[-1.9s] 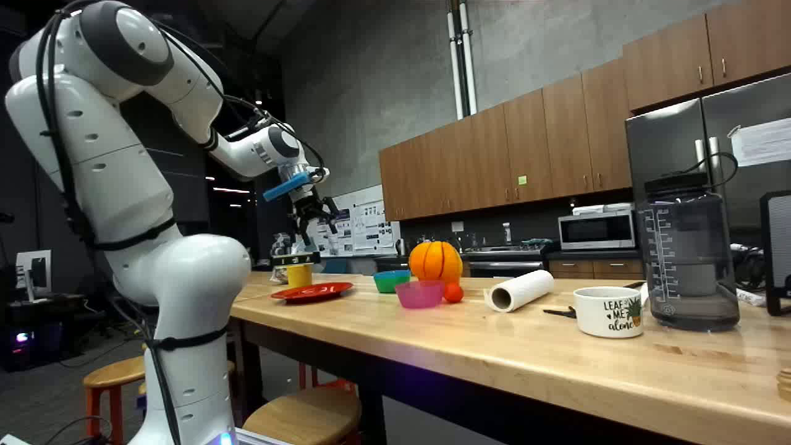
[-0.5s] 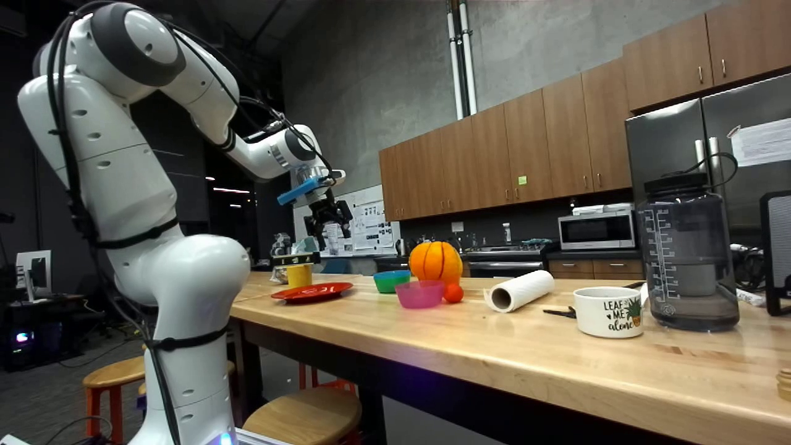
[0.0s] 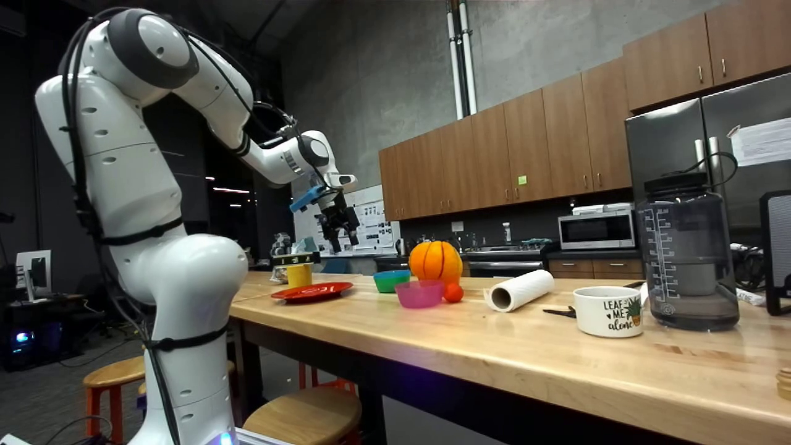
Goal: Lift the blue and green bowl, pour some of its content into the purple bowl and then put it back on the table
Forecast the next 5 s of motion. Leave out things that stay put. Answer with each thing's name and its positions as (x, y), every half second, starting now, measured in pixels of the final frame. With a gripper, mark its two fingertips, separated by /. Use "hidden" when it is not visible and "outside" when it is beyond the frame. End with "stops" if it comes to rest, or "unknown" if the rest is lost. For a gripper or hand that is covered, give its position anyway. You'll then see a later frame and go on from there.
blue and green bowl: (392, 282) (392, 282) (392, 282) (392, 282) (392, 282) (391, 282) (387, 282) (382, 283) (372, 279) (363, 272) (361, 256)
gripper: (356, 246)/(340, 252) (357, 253)/(351, 256) (363, 257)/(365, 256) (368, 263)/(375, 260) (373, 272)/(381, 268) (377, 281)/(384, 277) (381, 282)/(383, 281) (379, 282)/(379, 281) (369, 281)/(370, 280) (366, 267)/(366, 267) (370, 245)/(370, 245)

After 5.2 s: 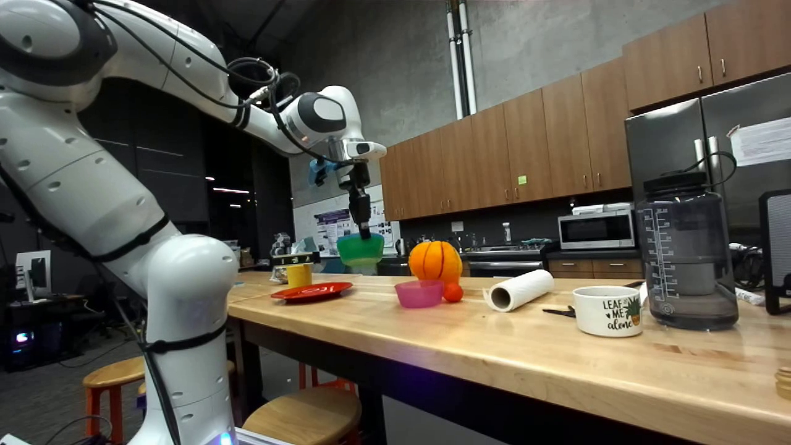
blue and green bowl: (361, 250) (376, 241) (391, 232) (401, 225) (408, 219) (409, 218) (411, 217) (412, 216) (415, 214) stops
gripper: (368, 240)/(367, 240) (382, 230)/(382, 230) (399, 218)/(398, 219) (413, 198)/(412, 200) (415, 196)/(415, 198) (416, 193)/(415, 195) (416, 189)/(416, 191) stops

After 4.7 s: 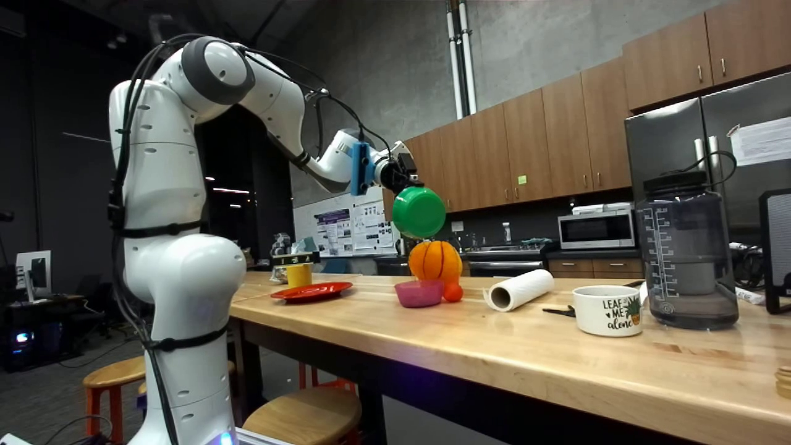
gripper: (422, 186)/(422, 189) (422, 192)/(422, 194) (422, 195)/(421, 198) (421, 195)/(421, 198) (421, 196)/(421, 198) (422, 191)/(422, 194) (421, 189)/(421, 191) (421, 186)/(420, 188) (420, 183)/(420, 185) (416, 178)/(416, 180) (411, 173)/(411, 175)

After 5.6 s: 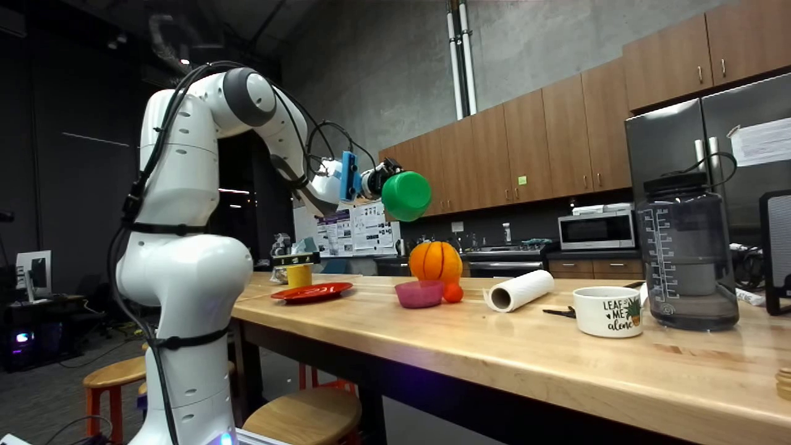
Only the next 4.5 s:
blue and green bowl: (407, 197) (392, 214) (383, 225) (373, 238) (367, 251) (362, 262) (359, 271) (357, 281) stops
gripper: (407, 172)/(407, 174) (397, 189)/(396, 192) (390, 203)/(390, 205) (382, 218)/(381, 220) (378, 237)/(377, 238) (374, 249)/(373, 250) (372, 262)/(370, 262) (369, 273)/(368, 273) (369, 278)/(367, 278) (373, 272)/(363, 271)

